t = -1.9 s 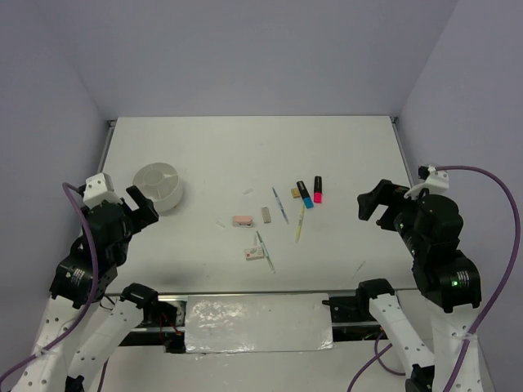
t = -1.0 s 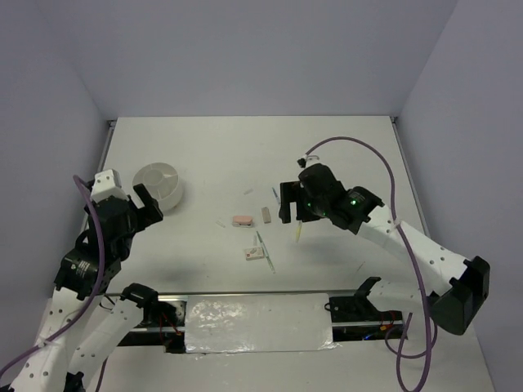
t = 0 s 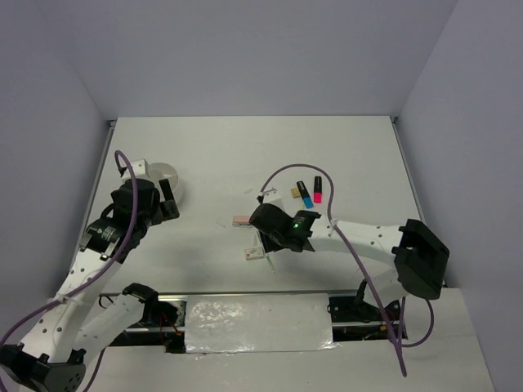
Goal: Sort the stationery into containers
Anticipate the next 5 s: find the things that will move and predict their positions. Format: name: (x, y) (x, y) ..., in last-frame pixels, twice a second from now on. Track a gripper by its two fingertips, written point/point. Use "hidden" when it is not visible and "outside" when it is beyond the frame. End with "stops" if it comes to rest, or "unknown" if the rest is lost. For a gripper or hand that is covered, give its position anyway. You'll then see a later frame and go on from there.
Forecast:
green pen: (266, 252) hidden hidden hidden hidden (303, 234) (319, 232) stops
robot's left gripper: (143, 210)/(173, 203) (146, 209)/(176, 203) (148, 209)/(178, 204) (149, 209)/(179, 204) (157, 210)/(187, 207) (221, 217)/(247, 219) (248, 234)/(267, 235) (248, 235)/(263, 235) (249, 236)/(262, 236) (251, 237)/(256, 237) (255, 237)/(256, 237)
robot's right gripper: (267, 244)/(278, 240) (263, 255)/(271, 252) (265, 259)/(272, 255) (266, 256)/(270, 255) (281, 253)/(281, 253) (303, 240)/(303, 240) (324, 242)/(324, 242) stops

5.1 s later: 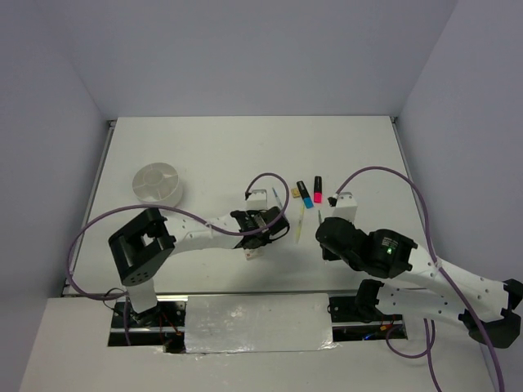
green pen: (323, 234) (290, 234) (252, 246) (250, 236) (252, 233) (252, 232) (253, 230) (253, 229) (254, 227) (255, 222) (253, 216)
robot's left gripper: (258, 236)/(259, 236) (260, 196)/(262, 196) (241, 189)/(242, 190) (240, 190)/(241, 190) (244, 192)/(245, 192) (244, 192)/(245, 192) (245, 191)/(246, 191) (246, 192)/(248, 192) (248, 193)/(250, 193) (247, 191)/(251, 191) (252, 197)/(255, 197)
robot's right gripper: (324, 243)/(324, 243) (296, 243)/(296, 243) (250, 256)/(250, 256) (252, 243)/(252, 243) (253, 241)/(253, 241) (253, 240)/(253, 240) (253, 239)/(253, 239) (254, 238)/(254, 238) (255, 234)/(255, 234) (256, 226)/(256, 226) (253, 223)/(253, 223)

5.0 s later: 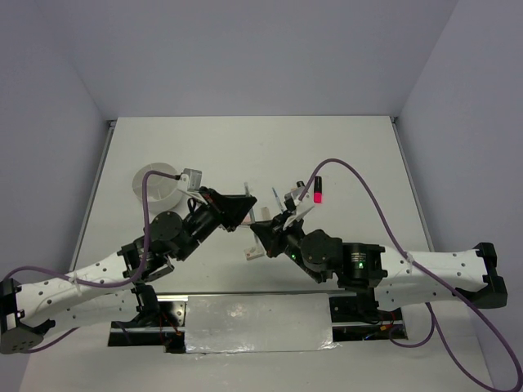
green pen: (253, 216) (259, 224) (258, 229) (257, 229) (254, 221) (253, 210) (249, 210) (246, 217) (248, 220) hidden hidden
clear pen cap: (247, 189) (255, 198) (254, 205) hidden hidden hidden hidden (239, 195) (239, 197) hidden hidden
robot's left gripper: (252, 197)/(255, 197) (265, 209)/(266, 211) (260, 200)/(272, 216) (254, 193)/(259, 197) (255, 190)/(255, 190) (253, 182)/(253, 182) (246, 188)/(256, 195) (246, 198)/(249, 201) (239, 190)/(242, 191) (157, 135)/(160, 134) (133, 144)/(136, 142)
robot's right gripper: (253, 223)/(253, 223) (248, 227)/(257, 221) (249, 229)/(250, 228) (247, 230)/(248, 229) (246, 220)/(247, 219) (245, 210)/(247, 208) (240, 206)/(241, 205) (238, 220)/(239, 218) (236, 232)/(256, 211) (274, 234)/(295, 219) (278, 240)/(299, 225)

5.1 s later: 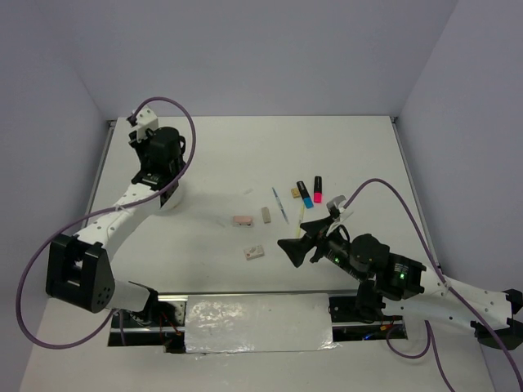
robot's left gripper: (133, 143)/(137, 141) (133, 150)/(136, 148) (125, 160)/(145, 145) (133, 138)/(161, 123) (159, 207)/(187, 204) (167, 210)/(194, 207) (183, 215)/(206, 200) (207, 223)/(221, 211) (214, 226)/(225, 216) (213, 224)/(221, 217) (217, 223)/(219, 221)
robot's right gripper: (278, 240)/(299, 225) (277, 243)/(298, 228) (278, 244)/(298, 229) (272, 243)/(296, 231) (276, 226)/(302, 219) (277, 230)/(302, 222) (289, 230)/(315, 225) (293, 229)/(319, 224) (294, 234)/(320, 229) stops

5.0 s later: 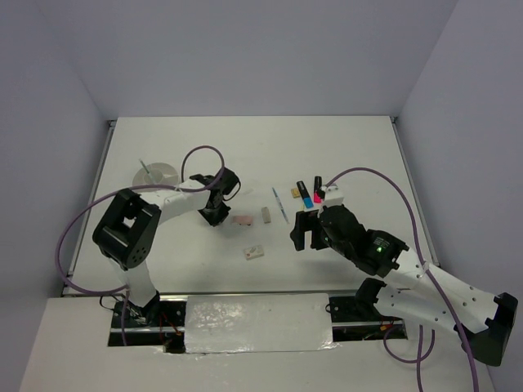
robot's left gripper: (217, 223)/(219, 221) (212, 225)/(214, 224) (238, 217)/(241, 218) (264, 233)/(265, 236) (289, 247)/(290, 249) (287, 246)/(288, 253) (285, 242)/(289, 255) (288, 210)/(302, 234) (237, 222)/(264, 208) (261, 258)/(279, 242) (275, 258)/(291, 243)
robot's right gripper: (292, 234)/(317, 229) (292, 234)/(318, 228) (287, 235)/(310, 227) (313, 224)/(338, 220) (338, 225)/(363, 224) (340, 226)/(365, 224) (340, 226)/(365, 224) (349, 222)/(373, 221) (354, 216)/(378, 217) (356, 217)/(379, 218) (364, 220)/(387, 220)

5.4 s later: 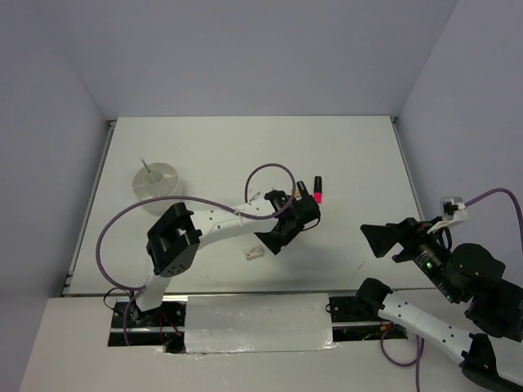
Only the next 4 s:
robot's left gripper: (277, 249)/(292, 234) (266, 222)/(289, 228) (289, 242)/(296, 261) (287, 240)/(292, 253) (282, 245)/(286, 255) (284, 244)/(286, 250) (288, 248)/(289, 251) (284, 244)/(285, 246) (286, 219)/(287, 222)
robot's right gripper: (362, 223)/(385, 222) (368, 226)/(390, 223) (364, 229)/(386, 225) (363, 230)/(385, 225) (359, 229)/(381, 224) (359, 229)/(382, 223) (359, 229)/(382, 223) (361, 228)/(383, 222) (327, 211)/(344, 211)

